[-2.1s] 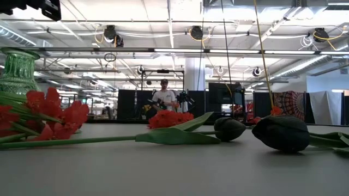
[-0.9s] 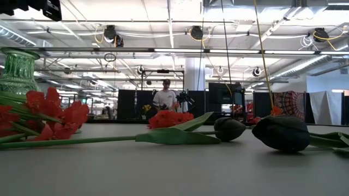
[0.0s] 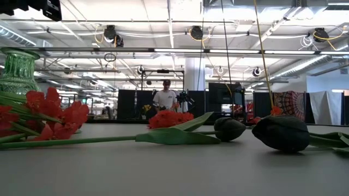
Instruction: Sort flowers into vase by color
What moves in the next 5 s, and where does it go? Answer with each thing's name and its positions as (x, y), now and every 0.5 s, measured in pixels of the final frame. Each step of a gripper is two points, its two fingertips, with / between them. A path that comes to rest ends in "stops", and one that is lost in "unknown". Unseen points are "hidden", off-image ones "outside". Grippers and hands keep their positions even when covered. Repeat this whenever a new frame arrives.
robot's left gripper: outside outside outside outside outside outside outside outside outside outside (104, 19)/(102, 18)
robot's right gripper: outside outside (73, 17)/(83, 31) (37, 23)/(53, 42) outside/(57, 3) outside stops

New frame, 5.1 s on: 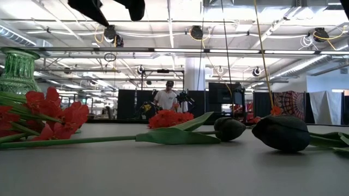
robot's left gripper: (106, 26)/(104, 25) (95, 50)/(91, 47) (89, 60)/(85, 57) (75, 69)/(69, 65) (80, 66)/(73, 62) (84, 66)/(77, 62) (83, 66)/(77, 62) (74, 61)/(66, 57) (68, 66)/(54, 57) (52, 91)/(28, 80) (41, 99)/(21, 87)
robot's right gripper: outside outside outside outside outside outside outside outside/(147, 14) (199, 65)/(196, 65) (216, 95)/(214, 92) (221, 105)/(221, 101)

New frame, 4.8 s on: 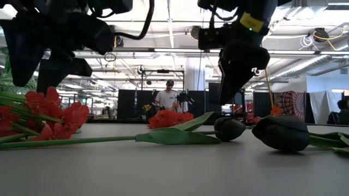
red flower bunch: (35, 115) (35, 115) (34, 117) (31, 117) (32, 113) (34, 109) (44, 84) (86, 57) (117, 28) (101, 5) (61, 7)
green glass vase: (18, 90) (16, 90) hidden hidden hidden (10, 91) stops
black tulip: (41, 133) (41, 133) (41, 133) (41, 133) (45, 133) (52, 133) (55, 139) (73, 139) stops
robot's left gripper: (43, 99)/(22, 89) (34, 97)/(13, 84) (18, 113)/outside outside outside outside (11, 83)/(6, 80) (78, 63)/(75, 61) (120, 36)/(118, 34) outside outside
robot's right gripper: (221, 104)/(220, 101) (221, 105)/(220, 101) (221, 105)/(220, 101) (218, 104)/(218, 101) (207, 99)/(209, 98) (202, 96)/(204, 95) (191, 89)/(194, 91) (189, 82)/(191, 86) (185, 76)/(187, 81) (185, 76)/(187, 81) (174, 68)/(178, 74)

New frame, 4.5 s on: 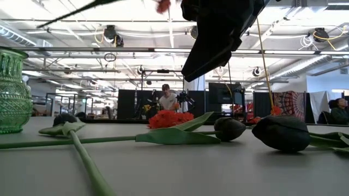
red flower bunch: (101, 5) (61, 7) (21, 9) (12, 12) (23, 18) (21, 19) (15, 20) (19, 21) (19, 21) (25, 21) (32, 21)
robot's right gripper: (185, 76)/(187, 81) (174, 68)/(178, 74) stops

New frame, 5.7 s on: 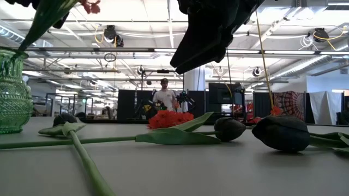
red flower bunch: (44, 23) (37, 27) (30, 32) stops
robot's left gripper: (67, 2)/outside outside (32, 24)/(17, 11) (32, 23)/(18, 10) (18, 19)/(1, 7) (35, 31)/(23, 25) (50, 36)/(45, 37) (49, 41)/(43, 42) stops
robot's right gripper: (173, 67)/(178, 73) (173, 67)/(178, 73) (173, 67)/(178, 73) (173, 67)/(178, 73) (173, 67)/(178, 73) (173, 67)/(178, 73) (173, 67)/(178, 73) (173, 67)/(178, 73) (173, 67)/(178, 73) (173, 67)/(178, 73) (164, 57)/(169, 65)

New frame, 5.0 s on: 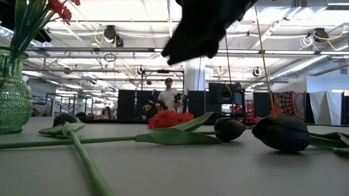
robot's right gripper: (164, 57)/(169, 65) (137, 15)/(146, 31) (137, 22)/(147, 37) (165, 59)/(176, 65) (229, 80)/(241, 80) (252, 86)/(265, 84) (257, 94)/(271, 92) (257, 122)/(272, 123) (254, 120)/(267, 122) (255, 120)/(268, 123) (256, 124)/(269, 126)

